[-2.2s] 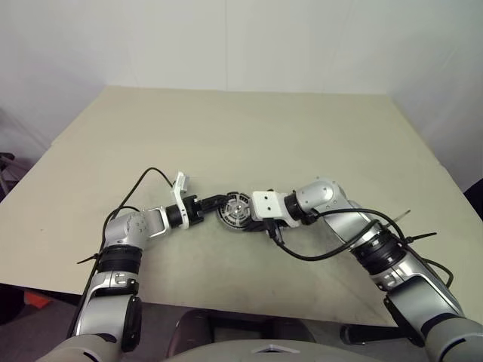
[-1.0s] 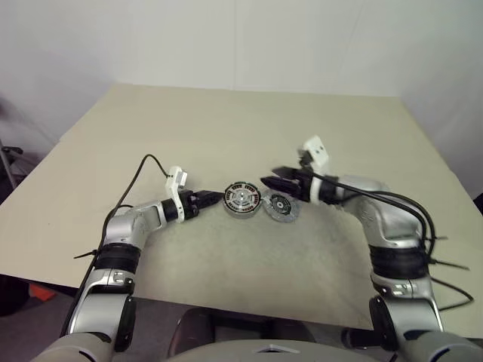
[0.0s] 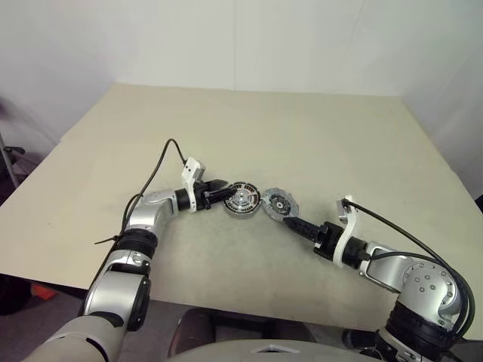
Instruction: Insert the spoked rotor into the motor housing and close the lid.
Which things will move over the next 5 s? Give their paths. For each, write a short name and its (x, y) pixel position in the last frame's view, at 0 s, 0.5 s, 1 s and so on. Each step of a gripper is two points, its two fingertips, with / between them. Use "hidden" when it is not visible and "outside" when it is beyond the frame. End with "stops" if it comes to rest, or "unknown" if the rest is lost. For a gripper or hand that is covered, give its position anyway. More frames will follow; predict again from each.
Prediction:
round grey lid: (280, 204) (275, 196) (271, 188) (256, 194) (244, 208) (244, 210) (245, 204) (246, 196) stops
left gripper: (237, 190)/(228, 183) (236, 191)/(227, 183) (234, 191)/(226, 183) (233, 192)/(225, 183) (227, 190)/(218, 182) (224, 189)/(214, 181) stops
right gripper: (283, 219)/(285, 222) (275, 202)/(276, 207) (266, 185)/(267, 192) (248, 178)/(249, 186) (234, 194)/(245, 185) (231, 211)/(247, 188) (231, 209)/(245, 187) (233, 199)/(247, 180) stops

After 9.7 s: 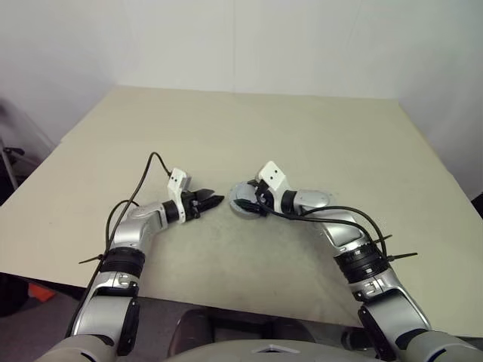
left gripper: (225, 196)/(215, 191) (227, 197)/(217, 191) (226, 198)/(217, 192) (226, 198)/(217, 192) (226, 197)/(217, 191) (226, 196)/(217, 190) (227, 195)/(217, 190) (228, 190)/(220, 188) (235, 185)/(228, 186) (235, 194)/(229, 193) (235, 195)/(229, 194)

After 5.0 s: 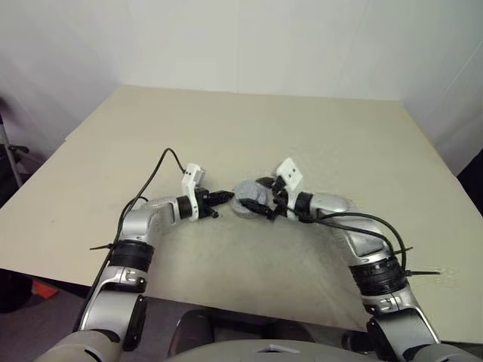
round motor housing: (248, 201) (248, 201) (248, 201) (246, 202) (244, 198) (242, 170) (230, 167) (223, 165) (223, 164) (212, 165) (157, 170)
round grey lid: (248, 197) (248, 197) (248, 197) (246, 197) (244, 193) (242, 165) (229, 163) (222, 160) (222, 160) (211, 160) (156, 166)
left gripper: (235, 195)/(229, 194) (235, 195)/(228, 195) (234, 195)/(228, 194) (232, 193)/(226, 192) (226, 189)/(220, 190) (201, 152)/(202, 161) (202, 139)/(207, 157) (215, 145)/(214, 168) (219, 151)/(216, 169) (208, 150)/(206, 169) (151, 156)/(156, 173)
right gripper: (239, 200)/(255, 180) (264, 194)/(269, 199) (248, 185)/(253, 199) (246, 195)/(251, 206) (246, 189)/(251, 202) (248, 161)/(249, 176) (236, 158)/(238, 173) (229, 155)/(232, 171) (227, 154)/(232, 171) (226, 149)/(235, 168) (239, 146)/(251, 160)

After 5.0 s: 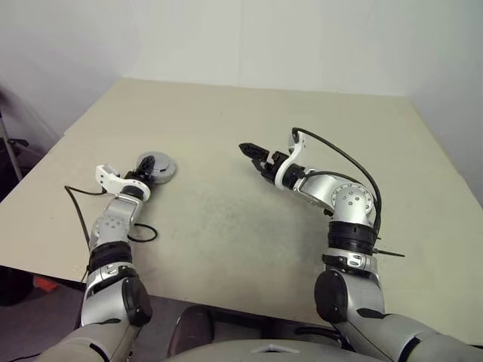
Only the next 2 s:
left gripper: (151, 156)/(156, 173) (115, 150)/(118, 168) (186, 145)/(166, 146) (222, 169)/(203, 161) (249, 195)/(231, 179)
right gripper: (239, 146)/(251, 160) (239, 152)/(251, 166) (245, 155)/(266, 155) (268, 170)/(290, 165) (287, 184)/(311, 175)

